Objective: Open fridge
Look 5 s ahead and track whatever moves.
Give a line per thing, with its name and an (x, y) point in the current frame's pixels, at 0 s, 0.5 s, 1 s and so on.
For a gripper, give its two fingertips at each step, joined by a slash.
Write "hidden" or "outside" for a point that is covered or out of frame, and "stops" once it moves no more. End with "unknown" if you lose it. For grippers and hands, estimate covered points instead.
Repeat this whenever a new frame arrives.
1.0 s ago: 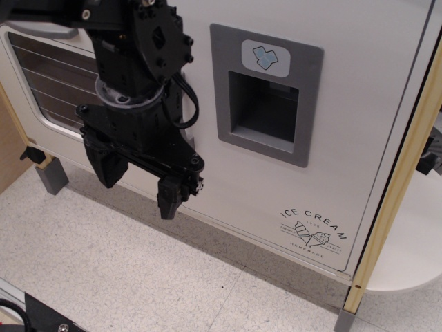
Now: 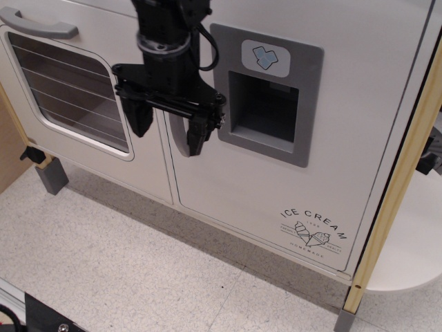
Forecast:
white toy fridge door: (282, 114) (282, 114) (282, 114) (282, 114) (282, 114) (266, 123) (261, 126) stops
black robot gripper: (140, 136)/(194, 155) (148, 125)/(192, 143) (141, 108)/(184, 124) (151, 112)/(180, 123) (162, 117)/(175, 122) (141, 153)/(158, 159) (110, 176)/(145, 196) (31, 179)/(78, 191) (28, 145)/(82, 140) (38, 120)/(91, 107) (59, 102)/(110, 87)

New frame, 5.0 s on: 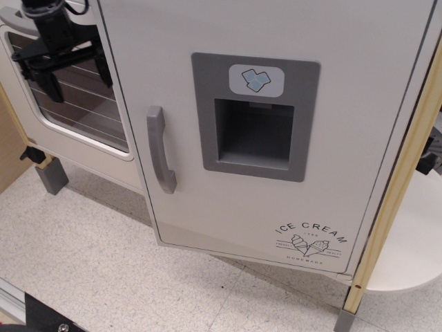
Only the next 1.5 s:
white toy fridge door: (262, 124) (253, 131) (237, 147) (247, 173)
black robot gripper: (59, 102)/(110, 87) (67, 133)/(120, 116) (55, 169)/(113, 156) (57, 189)/(120, 181)

